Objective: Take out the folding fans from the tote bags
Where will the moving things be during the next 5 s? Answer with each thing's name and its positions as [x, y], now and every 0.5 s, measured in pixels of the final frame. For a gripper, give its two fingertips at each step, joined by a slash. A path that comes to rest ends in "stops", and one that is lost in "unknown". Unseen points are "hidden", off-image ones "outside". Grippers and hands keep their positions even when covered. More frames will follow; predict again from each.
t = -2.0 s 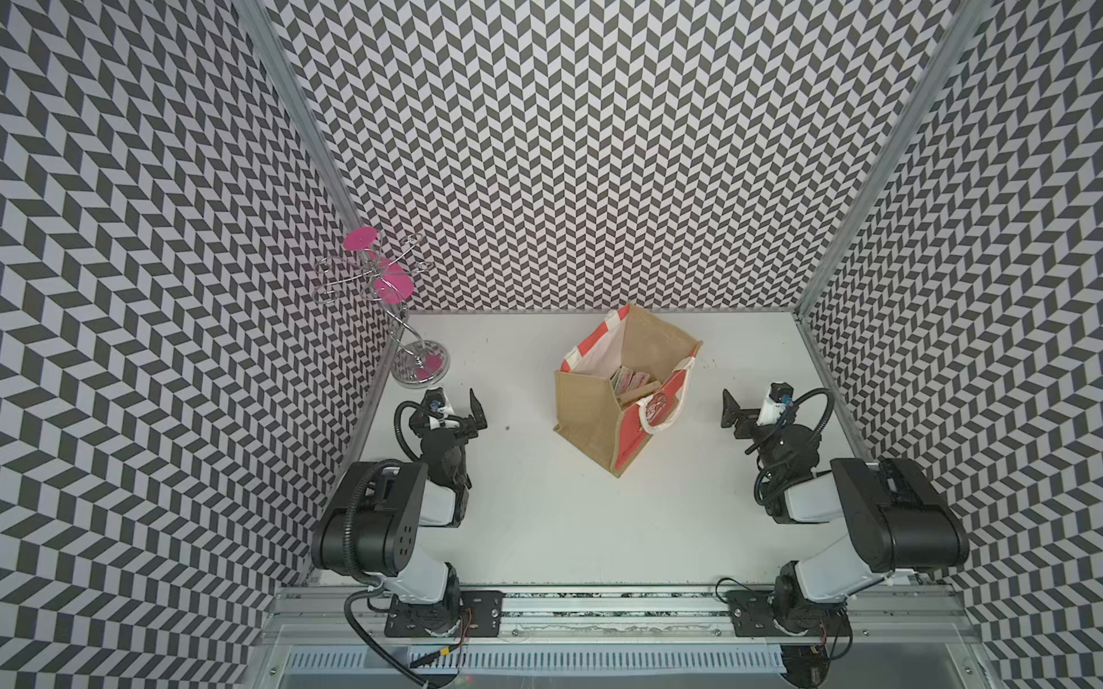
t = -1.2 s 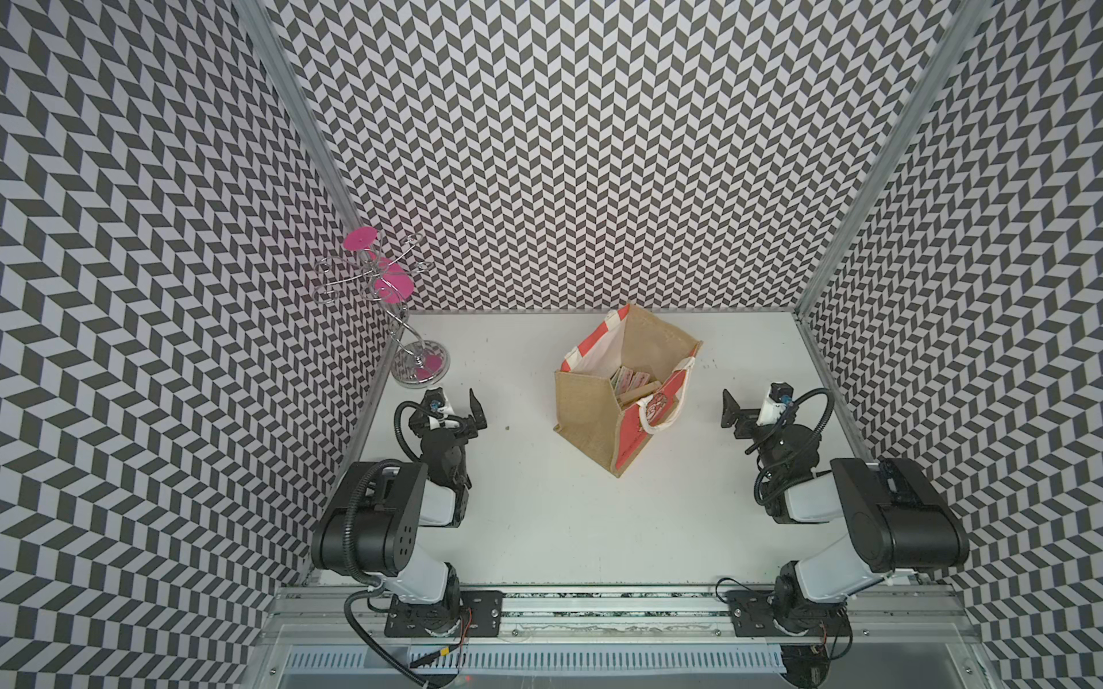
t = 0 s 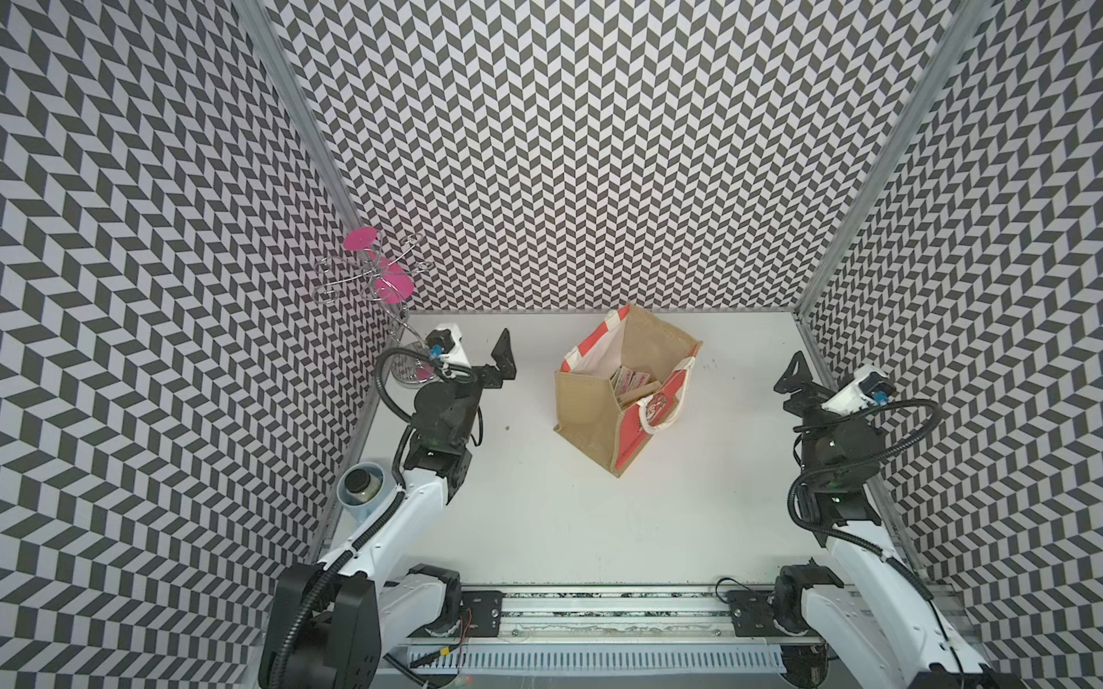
burlap tote bag with red trim: [627, 389] [627, 389] [627, 389] [627, 389] [627, 389] [621, 385] [614, 379] [607, 374] [605, 388] [603, 403] [603, 405]
robot's left gripper: [462, 332]/[507, 332] [566, 300]/[608, 312] [589, 311]/[629, 326] [586, 308]/[621, 322] [570, 324]/[601, 336] [590, 335]/[590, 335] [586, 316]/[586, 316] [598, 319]/[598, 319] [611, 330]/[611, 330] [613, 355]/[613, 355] [620, 349]/[621, 349]
robot's right gripper: [794, 354]/[840, 374] [775, 340]/[818, 365] [767, 363]/[810, 390] [763, 368]/[807, 391] [759, 361]/[803, 382] [746, 365]/[786, 380] [697, 362]/[729, 368] [667, 374]/[688, 376] [642, 414]/[658, 412] [629, 427]/[640, 428] [614, 429]/[623, 431]

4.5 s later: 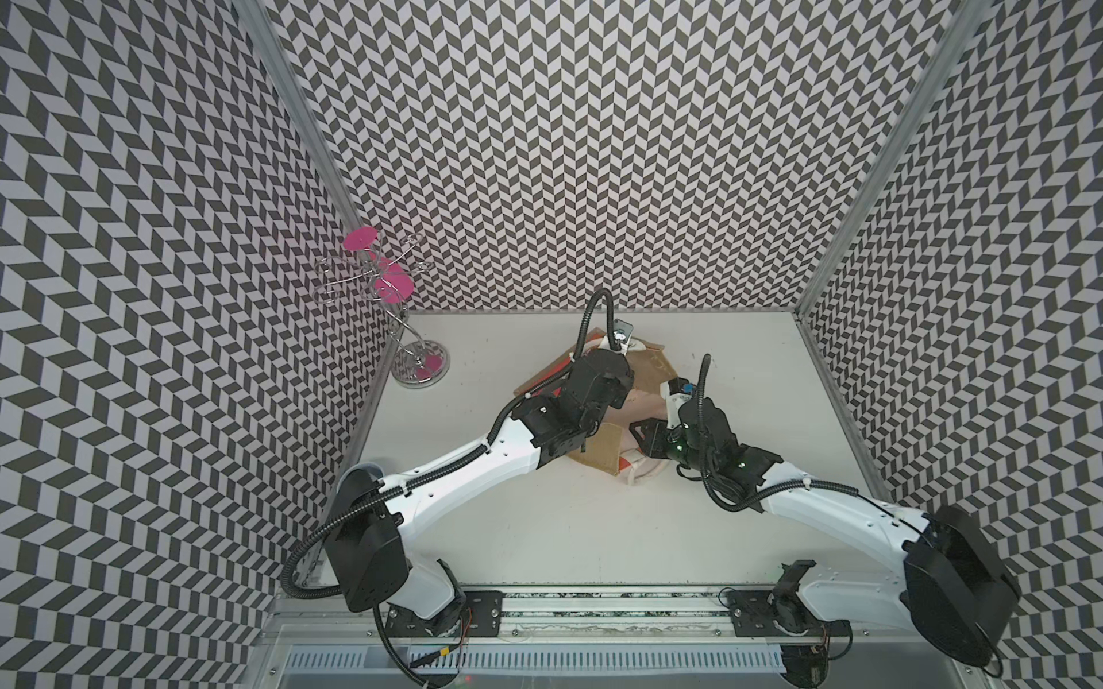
burlap tote bag with red trim: [603, 403] [603, 405] [603, 408] [613, 407] [613, 410] [611, 415] [611, 418] [613, 421] [627, 415] stops
robot's left gripper: [613, 355]/[613, 355] [620, 349]/[621, 349] [632, 380]/[632, 380] [620, 384]/[620, 385] [622, 404]/[623, 404] [621, 412]/[621, 413] [632, 425]/[632, 425] [628, 420]/[628, 421] [597, 397]/[597, 397] [597, 385]/[597, 386] [586, 359]/[586, 359]
robot's right gripper: [629, 427]/[640, 428] [614, 429]/[623, 431] [628, 430]/[640, 435] [617, 405]/[632, 414] [612, 405]/[626, 416] [612, 409]/[622, 419] [596, 407]/[605, 416] [600, 411]/[605, 418] [621, 405]/[624, 408] [634, 399]/[638, 400] [634, 406]/[637, 406]

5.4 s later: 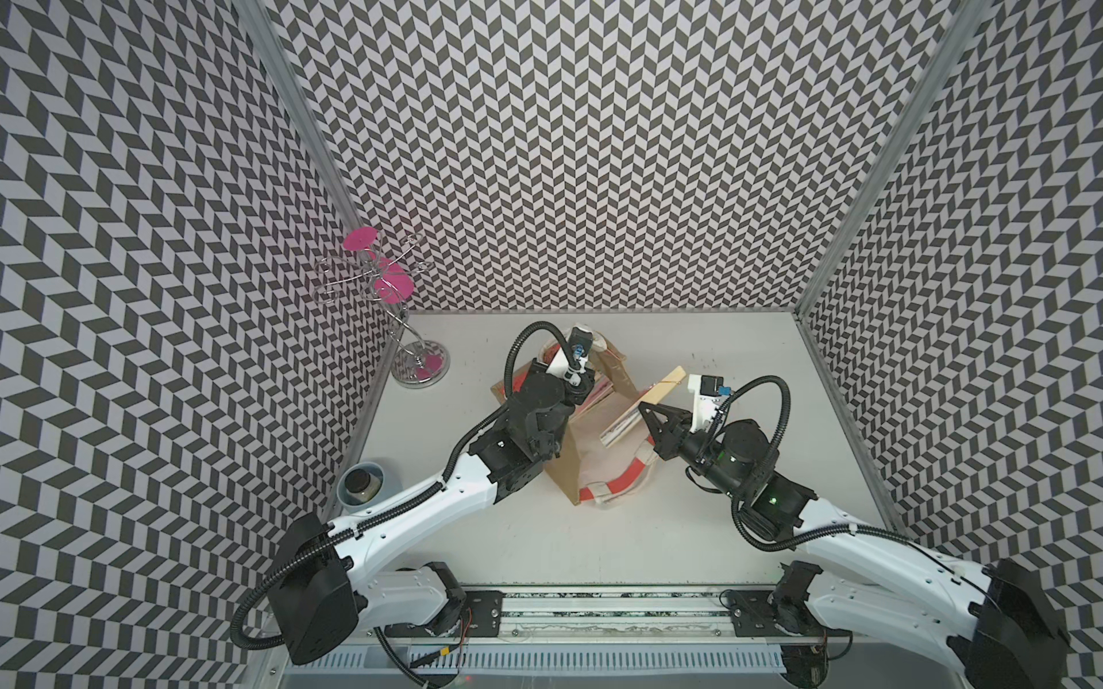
burlap tote bag with red trim: [582, 422] [555, 420] [555, 426] [555, 431] [555, 434] [555, 434] [559, 428] [561, 424] [560, 424] [572, 421] [588, 417]
cream folding fan: [645, 405] [689, 350] [695, 355] [700, 360] stops
pink folding fan with tassel: [586, 403] [562, 410] [563, 417] [564, 423] [565, 427] [565, 427] [568, 417] [570, 410] [570, 410] hidden hidden
robot's left gripper: [569, 338]/[569, 339] [553, 341]/[553, 341] [563, 350]/[563, 350] [567, 352]/[567, 352] [568, 352]/[568, 353] [569, 353]/[569, 353] [567, 338]/[567, 339] [565, 334]/[566, 334] [564, 332]/[564, 333] [567, 336]/[568, 337] [562, 365]/[563, 365]
robot's right gripper: [639, 406]/[642, 406] [684, 350]/[687, 350] [715, 361]/[718, 363] [701, 358]/[703, 361] [702, 362]/[708, 373] [716, 377]/[726, 390] [661, 406]/[676, 402] [584, 457]/[600, 448] [550, 464]/[566, 456] [548, 442]/[566, 440] [563, 426]/[580, 429]

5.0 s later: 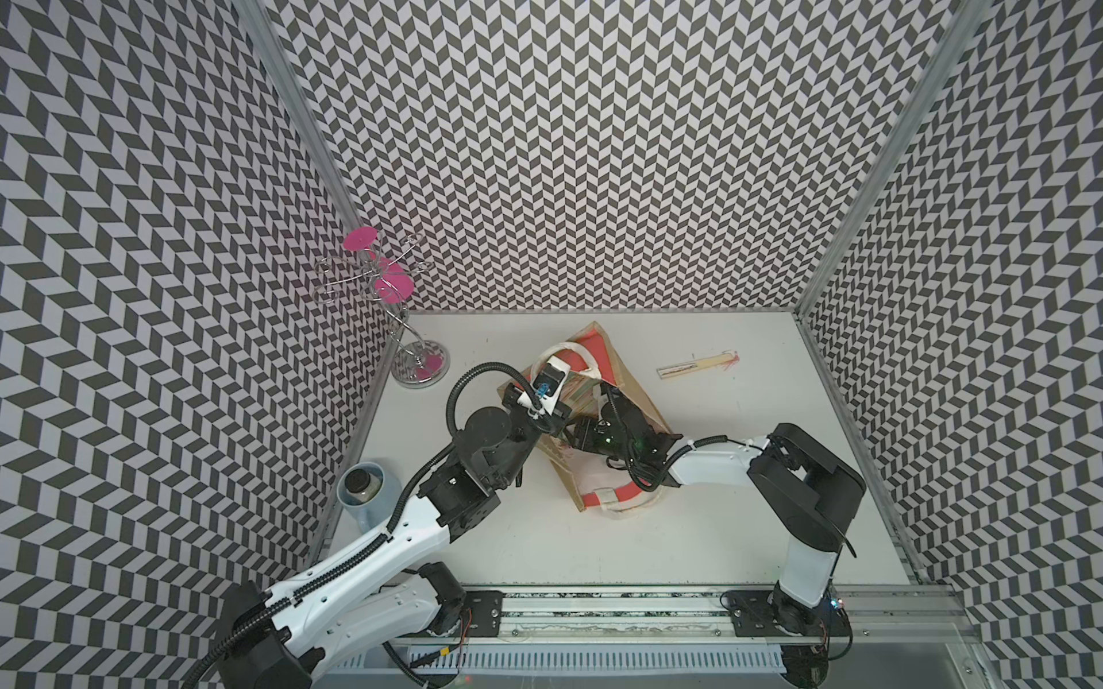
burlap tote bag with red trim: [588, 417] [596, 415] [601, 413] [601, 407] [600, 400] [601, 401] [612, 408] [606, 410] [601, 411] [591, 405] [561, 417]
green folding fan: hidden hidden hidden hidden hidden hidden [574, 389] [573, 382] [575, 379] [591, 392] [577, 414]
robot's right gripper: [563, 426]/[580, 429] [573, 418]/[586, 423] [579, 413]/[588, 416] [577, 403]/[590, 410] [572, 392]/[584, 399] [578, 397]/[586, 401] [590, 404]/[597, 406] [579, 410]/[586, 410] [589, 419]/[596, 416] stops

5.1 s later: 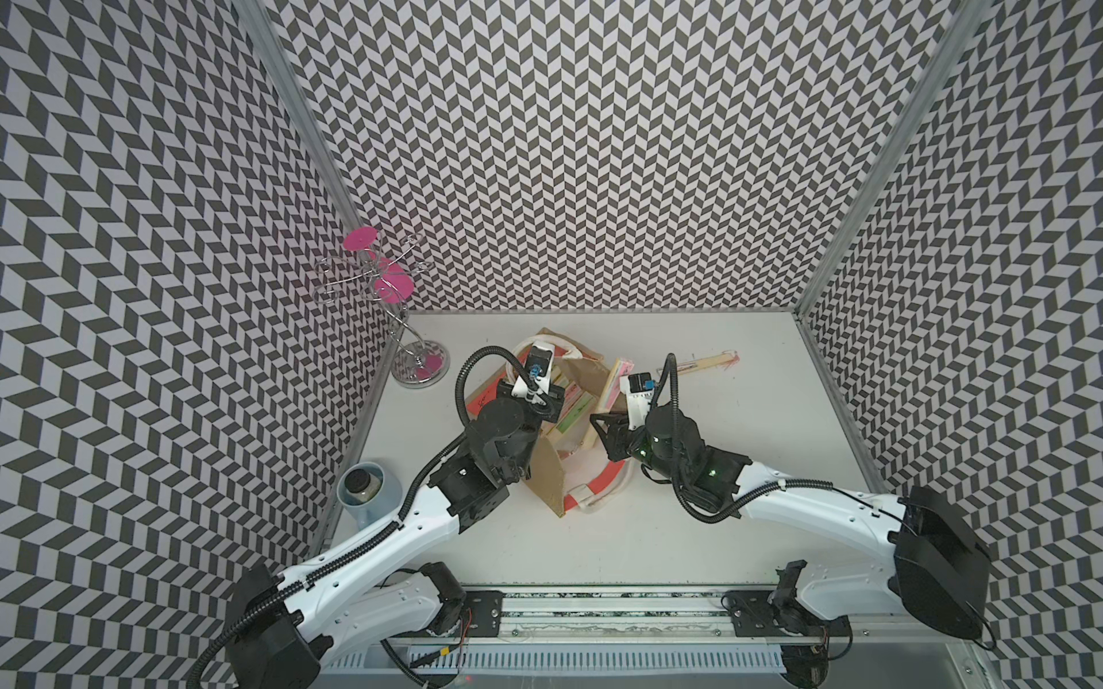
pink folding fan with tassel: [608, 403] [638, 388] [707, 359] [711, 381] [700, 391] stops
robot's right gripper: [592, 418]/[600, 415] [617, 401]/[625, 398] [691, 365]/[698, 367] [692, 394]/[697, 400] [688, 388]/[692, 395] [697, 384]/[703, 397] [709, 373]/[716, 385] [688, 385]/[699, 387] [602, 451]/[615, 447] [572, 463]/[584, 459] [551, 453]/[566, 451]

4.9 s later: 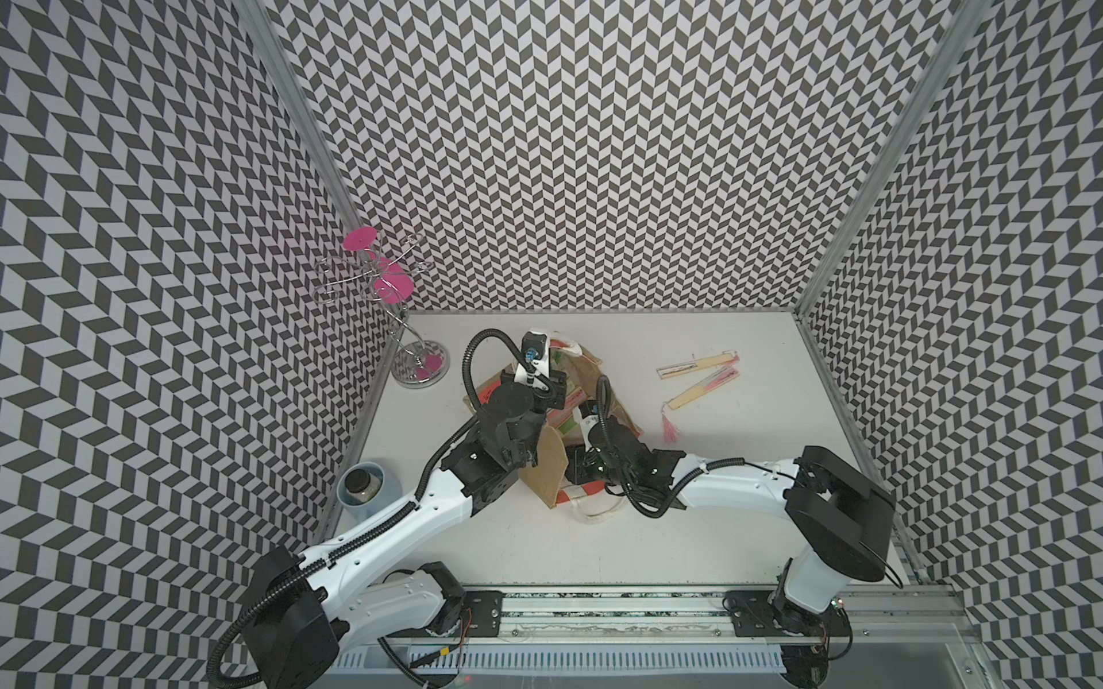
burlap tote bag with red trim: [555, 420] [560, 417] [565, 413] [571, 410] [579, 409] [579, 405] [581, 401] [580, 401] [579, 401] [578, 403] [576, 410]
green folding fan: [572, 422] [574, 415] [576, 408] [578, 401] [579, 390] [583, 384] [602, 393] [649, 369] [686, 350] [621, 387] [584, 428]
robot's right gripper: [554, 457]/[567, 454] [555, 440]/[570, 442] [551, 431]/[564, 436] [556, 430]/[559, 432] [557, 421]/[560, 421] [566, 414]/[569, 413] [579, 426]/[582, 424] [620, 399]/[623, 397] [654, 372]/[656, 372] [605, 391]/[610, 389] [594, 372]/[595, 371]

